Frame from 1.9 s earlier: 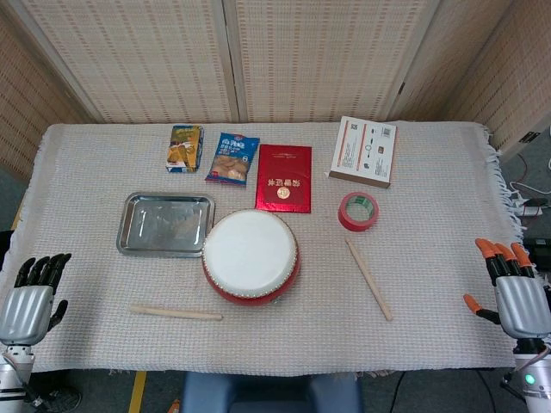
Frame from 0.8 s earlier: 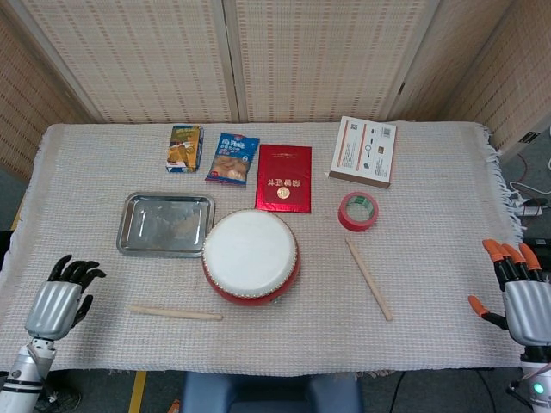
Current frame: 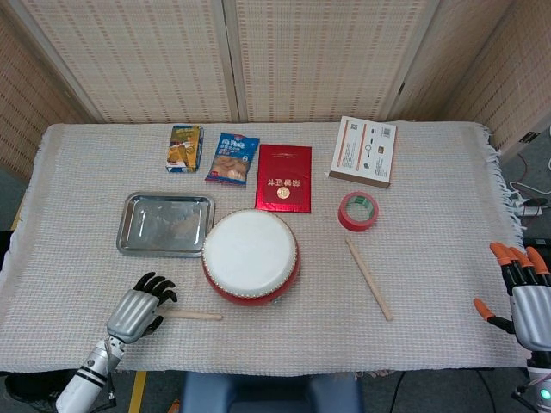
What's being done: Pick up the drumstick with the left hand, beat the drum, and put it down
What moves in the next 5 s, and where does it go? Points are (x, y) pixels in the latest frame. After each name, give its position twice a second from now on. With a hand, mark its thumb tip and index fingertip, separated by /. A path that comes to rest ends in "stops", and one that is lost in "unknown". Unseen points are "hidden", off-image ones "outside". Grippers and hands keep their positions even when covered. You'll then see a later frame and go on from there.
wooden drumstick: (176, 313) (176, 313) (176, 313) (176, 315) (176, 314) (178, 309) (173, 297) (162, 292) (154, 292) (155, 290) (162, 289)
left hand: (162, 318)/(176, 301) (176, 321)/(187, 307) (179, 319)/(190, 309) (185, 321)/(195, 312) (185, 322)/(194, 315) (184, 318)/(189, 311) (166, 316)/(177, 298) (162, 298)/(175, 282) (150, 292)/(167, 278) (153, 287)/(167, 281) (172, 288)/(180, 289)
right hand: (475, 299)/(492, 244) (477, 300)/(493, 244) (479, 301)/(496, 246) (480, 302)/(497, 246) (480, 303)/(498, 247) (480, 304)/(496, 249) (481, 304)/(497, 248) (484, 299)/(503, 242) (483, 301)/(502, 244) (485, 302)/(504, 246) (488, 303)/(508, 246)

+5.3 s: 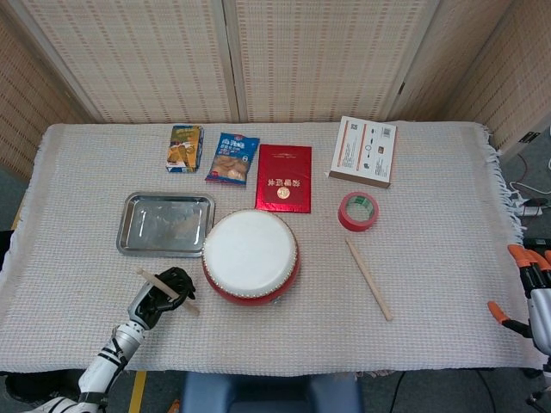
wooden drumstick: (168, 291) (172, 297) (173, 295) (178, 298) (182, 299) (185, 302) (189, 305) (191, 299) (190, 293) (190, 270) (197, 248)
left hand: (186, 293)/(194, 295) (196, 299)/(204, 303) (202, 305)/(206, 299) (209, 311)/(207, 308) (215, 315)/(205, 314) (217, 317)/(201, 319) (219, 318)/(198, 323) (214, 309)/(195, 320) (208, 302)/(189, 313) (189, 273)/(183, 273) (180, 248)/(186, 236)
right hand: (490, 303)/(510, 246) (492, 303)/(511, 247) (492, 303)/(511, 246) (493, 303)/(515, 246) (494, 303)/(516, 246) (494, 303)/(517, 247) (495, 304)/(517, 247) (495, 303)/(517, 247) (493, 302)/(515, 245) (494, 297)/(516, 239) (495, 293)/(516, 234)

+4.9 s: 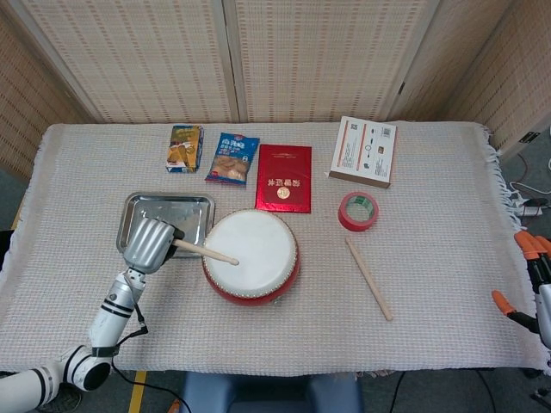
wooden drumstick: (194, 248) (208, 247) (209, 243) (210, 240) (206, 247) (209, 242) (213, 240) (211, 242) (211, 241) (210, 237) (207, 235)
left hand: (175, 248)/(182, 236) (200, 250)/(203, 236) (196, 247)/(200, 232) (191, 245)/(198, 230) (192, 248)/(196, 235) (190, 246)/(196, 231) (191, 244)/(199, 229) (192, 246)/(199, 231) (191, 245)/(198, 230) (188, 242)/(196, 227) (185, 240)/(193, 225)
right hand: (494, 293)/(516, 234) (496, 293)/(519, 235) (495, 294)/(518, 236) (495, 294)/(517, 236) (494, 293)/(517, 236) (494, 293)/(517, 236) (493, 293)/(516, 236) (495, 294)/(517, 236) (490, 299)/(507, 242) (484, 304)/(499, 246) (485, 304)/(499, 246)

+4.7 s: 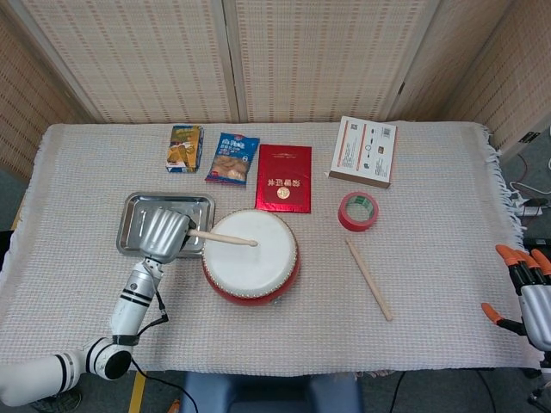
wooden drumstick: (209, 236) (206, 234) (201, 235) (181, 212) (174, 207) (173, 208) (177, 213) (178, 215) stops
left hand: (186, 241)/(195, 226) (184, 239)/(192, 225) (181, 239)/(187, 225) (162, 220)/(167, 207) (158, 217)/(162, 204) (160, 221)/(163, 204) (166, 227)/(171, 193) (165, 227)/(175, 185) (164, 228)/(176, 187) (160, 231)/(174, 184) (161, 227)/(172, 181)

